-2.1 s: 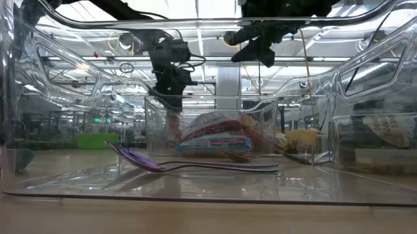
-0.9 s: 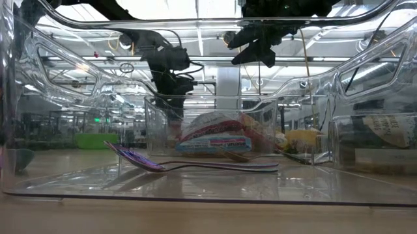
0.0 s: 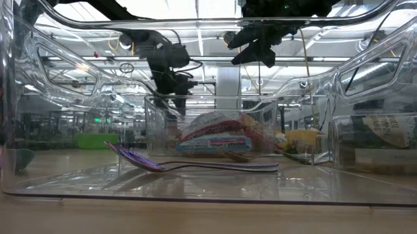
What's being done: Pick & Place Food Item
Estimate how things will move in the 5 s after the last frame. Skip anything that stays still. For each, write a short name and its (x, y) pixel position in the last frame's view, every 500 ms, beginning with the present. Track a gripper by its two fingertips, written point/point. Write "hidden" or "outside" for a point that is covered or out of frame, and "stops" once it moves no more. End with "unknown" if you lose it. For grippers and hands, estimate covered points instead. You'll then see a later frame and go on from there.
robot's left gripper: (172, 117)/(185, 115) (170, 63)/(179, 59) (131, 0)/outside (118, 17)/outside (140, 17)/outside outside outside outside outside outside (241, 2)/outside
robot's right gripper: (230, 44)/(233, 58) (229, 44)/(233, 58) (225, 37)/(229, 53) (215, 25)/(221, 42) outside/(210, 15) outside (278, 53)/(282, 60) (276, 84)/(280, 89) (269, 105)/(273, 110) (258, 112)/(263, 119) (261, 120)/(267, 126)

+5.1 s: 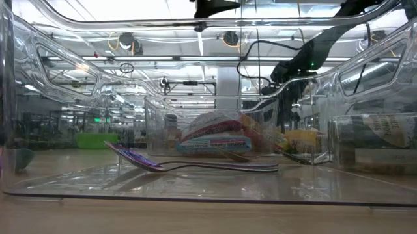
orange ramen packet: (258, 133) (258, 133) (257, 130) (255, 110) (251, 78) (248, 45) (248, 39) (245, 31) (246, 29) (244, 30) (226, 32)
robot's left gripper: (240, 4)/outside (240, 5)/outside (240, 5)/outside (239, 9)/outside (231, 25)/(238, 7) (221, 41)/(230, 29) (217, 45)/(227, 35) (220, 39)/(230, 28) (225, 34)/(228, 30) (226, 31)/(227, 31) (210, 26)/(210, 26)
robot's right gripper: (261, 120)/(267, 126) (260, 124)/(266, 129) (262, 121)/(262, 121) (263, 72)/(263, 72) (264, 33)/(264, 33) (254, 12)/(254, 12) (254, 9)/(254, 9) outside outside outside outside

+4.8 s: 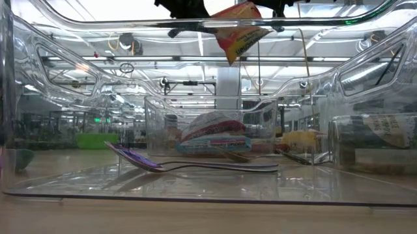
orange ramen packet: (238, 31) (208, 34) (208, 9) hidden hidden hidden hidden (214, 1) (212, 1) (215, 6) (223, 14)
robot's left gripper: (217, 31)/(217, 31) (196, 19)/(196, 19) outside outside outside outside outside outside outside outside outside

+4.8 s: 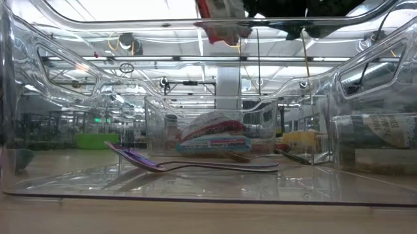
orange ramen packet: (223, 13) (223, 16) (225, 15) (224, 17) (223, 18) (224, 13) (225, 4) hidden hidden hidden hidden
robot's right gripper: outside outside outside outside outside outside outside/(230, 2) outside outside outside outside

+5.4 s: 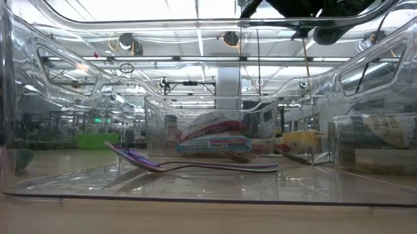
orange ramen packet: hidden hidden hidden (217, 7) (217, 20) (217, 35) (213, 52) (210, 69) (210, 80) (211, 90) (212, 97)
robot's left gripper: outside outside outside (208, 13)/(208, 13) (206, 16)/(206, 15) (205, 32)/(205, 31) (200, 48)/(200, 48) (196, 68)/(196, 68) (202, 90)/(203, 88) (201, 91)/(202, 89) (198, 96)/(202, 88)
robot's right gripper: outside outside outside outside (233, 21)/(233, 21) (234, 23)/(234, 23) (229, 36)/(229, 36) (225, 58)/(225, 58) (228, 75)/(228, 75) (228, 76)/(229, 81) (227, 75)/(230, 87)

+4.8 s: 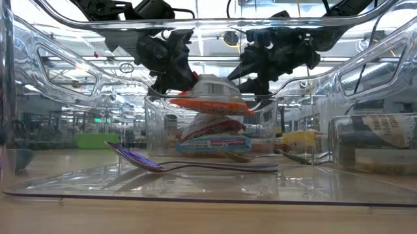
orange ramen packet: (211, 96) (212, 101) (212, 113) (211, 123) (211, 124) stops
robot's left gripper: (200, 93)/(202, 89) (195, 98)/(202, 85) (182, 91)/(187, 79) (194, 58)/(197, 45) (202, 82)/(206, 69) (202, 108)/(208, 96) (206, 9)/outside outside outside (156, 5)/outside outside
robot's right gripper: (227, 75)/(229, 86) (227, 76)/(229, 88) (229, 76)/(232, 87) (226, 57)/(224, 66) (228, 96)/(228, 99) (221, 82)/(222, 86) outside (269, 9)/(269, 13) outside outside outside

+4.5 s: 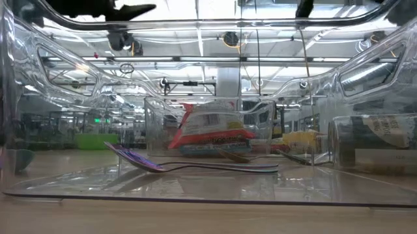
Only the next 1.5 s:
robot's left gripper: (156, 5)/outside outside outside outside
robot's right gripper: outside outside outside (281, 25)/(275, 38)

